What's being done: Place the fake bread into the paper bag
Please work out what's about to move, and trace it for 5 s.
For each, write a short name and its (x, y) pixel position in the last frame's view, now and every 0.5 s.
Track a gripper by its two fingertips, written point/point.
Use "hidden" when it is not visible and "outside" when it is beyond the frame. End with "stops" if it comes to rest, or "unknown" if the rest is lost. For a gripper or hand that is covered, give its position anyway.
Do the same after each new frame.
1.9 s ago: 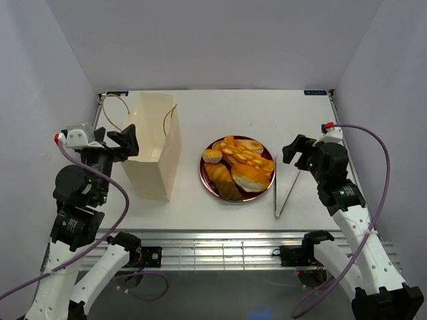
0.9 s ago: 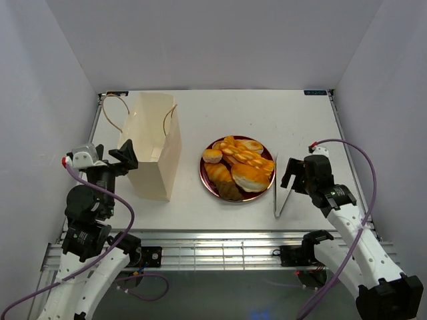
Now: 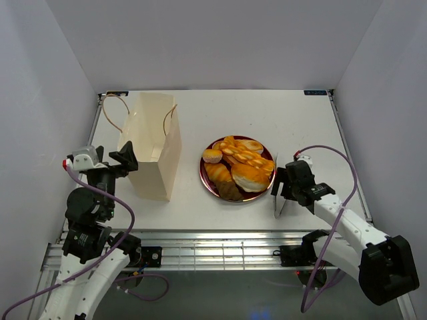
metal tongs: (284, 185) (284, 185) (284, 185) (285, 186) (287, 183) (291, 177) (295, 167) (269, 164) (248, 166) (237, 168) (233, 167)
robot's right gripper: (274, 189)/(295, 194) (275, 188)/(296, 192) (274, 185)/(295, 191) (277, 185)/(294, 191) (279, 184)/(295, 189) (282, 179)/(299, 182) (285, 169)/(303, 171) (265, 163)/(282, 161) (238, 175)/(253, 168) (231, 175)/(244, 169) (228, 172)/(240, 167)

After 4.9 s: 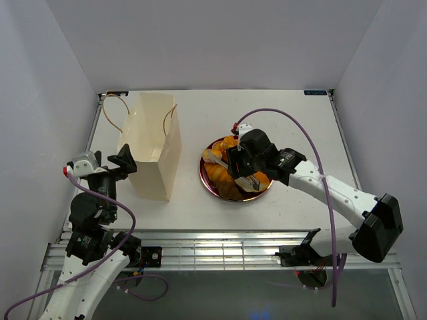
metal tongs: (234, 167) (233, 167) (233, 167) (233, 165) (234, 161) (239, 143) (234, 112) (215, 103) (195, 112) (189, 107) (199, 104)
small round bun: (212, 156) (212, 156) (212, 156) (212, 155) (212, 150) (210, 126) (198, 90) (175, 84) (159, 107) (158, 142) (156, 161)
robot's right gripper: (228, 172)/(241, 167) (228, 171)/(239, 166) (228, 170)/(237, 166) (229, 169)/(236, 166) (230, 164)/(236, 162) (234, 148)/(239, 145) (234, 110)/(240, 108) (209, 108)/(214, 105) (191, 121)/(199, 114) (183, 120)/(193, 110) (186, 114)/(196, 105)

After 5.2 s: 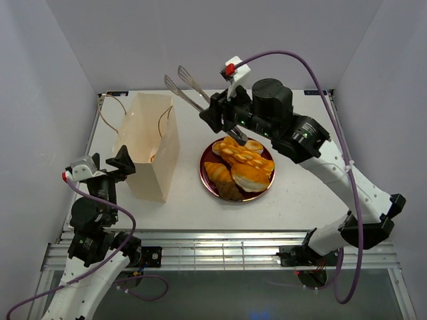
metal tongs: (207, 104) (243, 141) (248, 160) (246, 163) (243, 163) (242, 162) (244, 161) (248, 156) (252, 150) (249, 139) (234, 114)
long braided bread: (247, 156) (247, 156) (247, 156) (247, 156) (246, 158) (246, 157) (246, 155) (248, 150) (249, 140) (240, 125) (218, 99)
robot's right gripper: (199, 114)/(211, 106) (236, 146)/(249, 140) (240, 161)/(254, 153) (239, 167)/(252, 158) (238, 170)/(250, 160) (240, 166)/(251, 157) (241, 163)/(249, 157) (243, 157)/(250, 153) (247, 151)/(254, 147) (245, 142)/(252, 138) (229, 114)/(236, 109)

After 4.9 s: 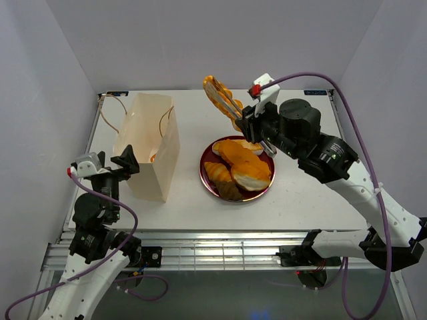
metal tongs: (240, 118) (214, 99) (183, 85) (160, 86) (162, 109) (162, 113) (162, 112) (175, 102) (212, 119) (244, 152) (250, 177)
long braided bread: (224, 103) (196, 85) (164, 73) (139, 76) (139, 104) (136, 110) (140, 144) (144, 156) (149, 160) (153, 163) (153, 163)
robot's right gripper: (235, 121)/(242, 116) (210, 104)/(216, 98) (183, 93)/(188, 87) (163, 95)/(167, 88) (162, 121)/(166, 115) (162, 125)/(169, 113) (162, 125)/(170, 112) (165, 121)/(174, 107) (208, 115)/(221, 103) (243, 163)/(256, 156) (244, 183)/(256, 176)

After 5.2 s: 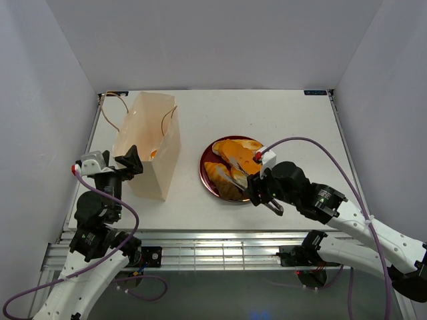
metal tongs: (249, 187) (249, 198) (252, 202) (254, 202) (259, 206) (261, 211) (263, 213) (261, 212) (259, 209) (257, 203) (252, 187)
dark brown croissant: (229, 191) (229, 191) (230, 191) (229, 191) (229, 191) (229, 191) (229, 191) (228, 190) (225, 187) (220, 179) (209, 158)
robot's right gripper: (243, 192)/(254, 184) (244, 204)/(254, 195) (248, 209)/(258, 200) (250, 208)/(260, 200) (253, 212)/(264, 204) (255, 218)/(265, 210) (257, 220)/(267, 211) (254, 217)/(263, 210) (254, 214)/(261, 208) (252, 207)/(257, 202) (248, 193)/(254, 188)

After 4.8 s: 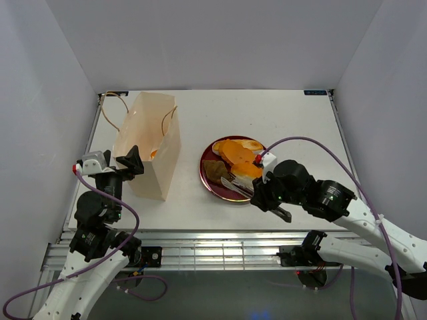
metal tongs: (256, 197) (244, 169) (230, 143) (221, 143) (214, 153) (203, 156) (197, 156) (197, 158) (208, 166) (229, 182) (256, 186)
dark brown croissant: (216, 171) (197, 136) (177, 112) (166, 115) (162, 128) (150, 135) (149, 144) (150, 159) hidden hidden hidden
robot's right gripper: (250, 201)/(256, 196) (241, 177)/(247, 172) (226, 145)/(232, 138) (214, 148)/(219, 141) (213, 163)/(218, 156) (200, 163)/(204, 156) (195, 167)/(200, 160) (190, 165)/(199, 152) (195, 169)/(201, 156) (223, 190)/(230, 179) (249, 191)/(260, 182)

